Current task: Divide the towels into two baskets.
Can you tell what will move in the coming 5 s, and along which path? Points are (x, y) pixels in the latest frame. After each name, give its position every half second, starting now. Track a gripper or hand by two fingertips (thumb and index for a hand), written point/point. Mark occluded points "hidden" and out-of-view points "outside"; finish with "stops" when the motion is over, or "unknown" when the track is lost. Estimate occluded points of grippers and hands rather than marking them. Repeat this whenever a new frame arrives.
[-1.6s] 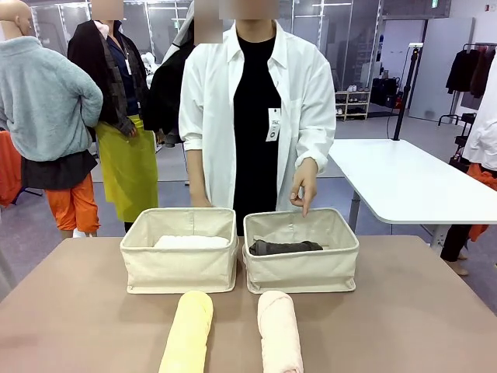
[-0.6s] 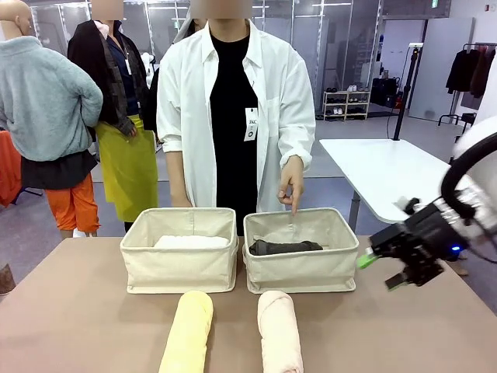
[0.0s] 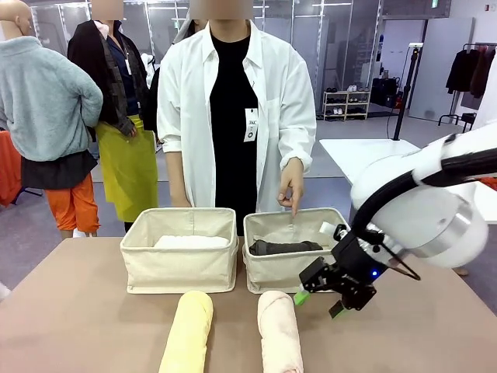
rolled pink towel: (280, 339) (281, 340) (282, 340) (283, 340) (290, 335) (310, 309) (330, 283) (345, 282) (343, 260) (324, 230) (304, 221)
robot's right gripper: (329, 318)/(297, 303) (312, 324)/(279, 311) (293, 332)/(258, 321) (276, 338)/(270, 337) (281, 333)/(275, 332) (306, 297)/(292, 300) (319, 277)/(318, 287) (329, 280)/(331, 292) (326, 266)/(328, 277) (306, 227)/(309, 236) (293, 221)/(294, 229)

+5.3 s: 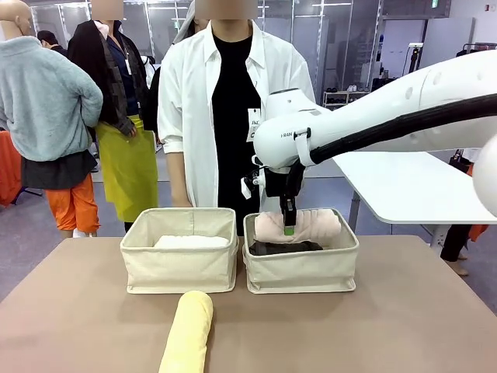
rolled pink towel: (297, 226) (294, 231) (290, 235) stops
hand on the left: (192, 218)/(186, 230) (192, 218)/(186, 230) (193, 218)/(186, 230) (193, 218)/(187, 230) (194, 218)/(188, 230) (195, 218)/(189, 230) (197, 218)/(191, 230) (201, 215)/(194, 227) (205, 212)/(197, 222) (209, 199)/(202, 207) (200, 191)/(194, 207)
hand on the right: (280, 198)/(293, 217) (280, 205)/(292, 220) (280, 211)/(290, 224) (283, 218)/(291, 228) (277, 217)/(286, 229) (277, 217)/(285, 229) (278, 217)/(287, 229) (286, 217)/(294, 229) (297, 216)/(305, 229) (306, 216)/(313, 228) (306, 216)/(313, 228)
robot's right gripper: (288, 223)/(289, 233) (287, 215)/(289, 231) (294, 207)/(295, 226) (291, 209)/(292, 227) (290, 208)/(291, 226) (293, 206)/(294, 223) (331, 198)/(327, 205) (390, 219)/(388, 213) (483, 257)/(490, 240) outside outside

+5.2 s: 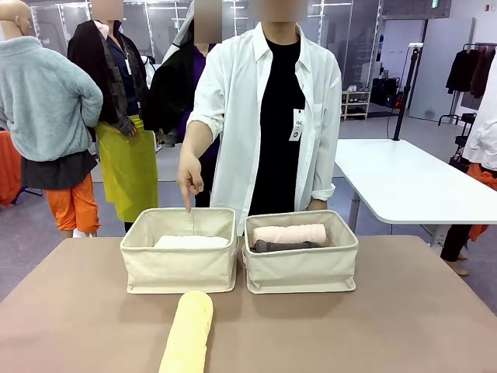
rolled yellow towel: (187, 341) (187, 341) (187, 341) (187, 341) (187, 341) (187, 341) (187, 341) (185, 339) (160, 320) (100, 307) (118, 273)
hand on the left: (195, 193)/(189, 212) (190, 194)/(182, 214) (176, 198)/(170, 218) (171, 201)/(165, 222) (171, 202)/(166, 222) (172, 200)/(167, 221) (173, 200)/(168, 221) (174, 199)/(168, 220) (176, 198)/(170, 219) stops
hand on the right: (307, 215)/(314, 228) (301, 217)/(308, 229) (282, 217)/(290, 229) (275, 216)/(283, 228) (274, 215)/(282, 228) (275, 215)/(283, 228) (276, 215)/(283, 228) stops
robot's left gripper: outside outside/(1, 293) (87, 269)/(71, 287) (164, 291)/(134, 299) (189, 314)/(154, 317) (204, 329)/(168, 329) (212, 345)/(182, 346) (204, 349)/(193, 349) (185, 321)/(173, 318) (115, 320)/(115, 308) (117, 320)/(118, 307)

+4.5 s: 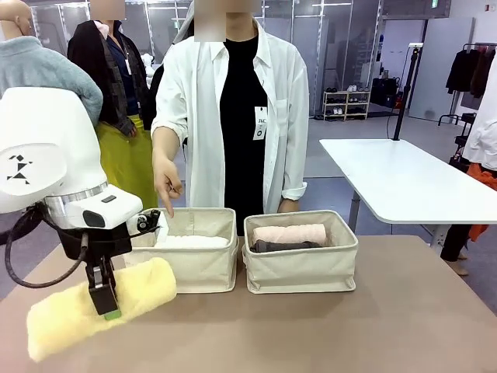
rolled yellow towel: (100, 307) (118, 273) (135, 238) (162, 219) (174, 215) hidden hidden hidden hidden hidden hidden
hand on the left: (178, 197)/(172, 218) (179, 197)/(174, 217) (181, 197)/(175, 217) (182, 196)/(177, 216) (188, 206)/(182, 221) (192, 214)/(186, 226) (192, 216)/(186, 228) stops
robot's left gripper: (115, 320)/(115, 308) (117, 320)/(118, 307) (143, 251)/(148, 238) (174, 229)/(178, 219) (177, 222)/(181, 214) (183, 228)/(190, 214) (181, 226)/(189, 205) (183, 229)/(191, 208) (183, 229)/(191, 207) (172, 216)/(175, 198) (111, 215)/(122, 211)

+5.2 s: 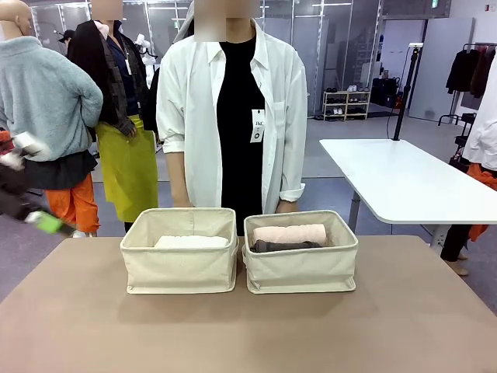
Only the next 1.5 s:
robot's left gripper: (56, 230)/(75, 232) outside outside outside

